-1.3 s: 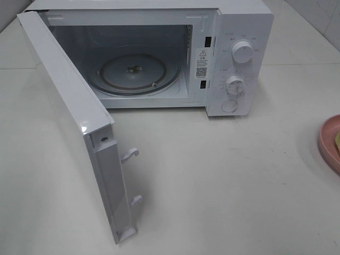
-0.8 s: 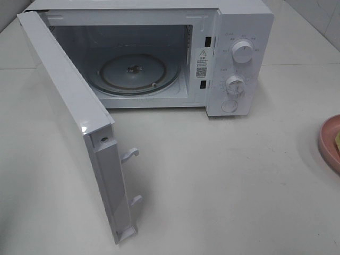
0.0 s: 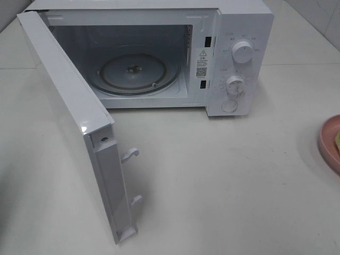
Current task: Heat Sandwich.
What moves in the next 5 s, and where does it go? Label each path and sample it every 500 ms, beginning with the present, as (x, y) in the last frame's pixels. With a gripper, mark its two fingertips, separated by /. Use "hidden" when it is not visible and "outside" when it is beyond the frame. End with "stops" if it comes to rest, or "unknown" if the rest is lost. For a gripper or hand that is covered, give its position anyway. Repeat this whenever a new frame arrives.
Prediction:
white microwave door: (76, 118) (76, 118) (76, 118) (100, 108) (122, 78) (126, 73) (126, 72) (126, 70) (126, 67) stops
black robot gripper: outside outside (4, 113)/(0, 106) (64, 112)/(58, 90) (111, 102)/(102, 79) (145, 87)/(132, 65) (175, 76)/(159, 54) (192, 73)/(175, 52) (206, 71)/(188, 51) (209, 73)/(192, 54) (198, 81)/(180, 62)

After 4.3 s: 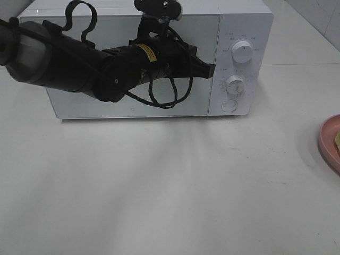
black robot gripper: (214, 70)/(196, 51) (202, 78)/(185, 59) (190, 88)/(179, 70) (178, 104)/(184, 92) (139, 133)/(149, 123) (70, 128)/(76, 118) (7, 129)/(12, 118) outside outside outside outside

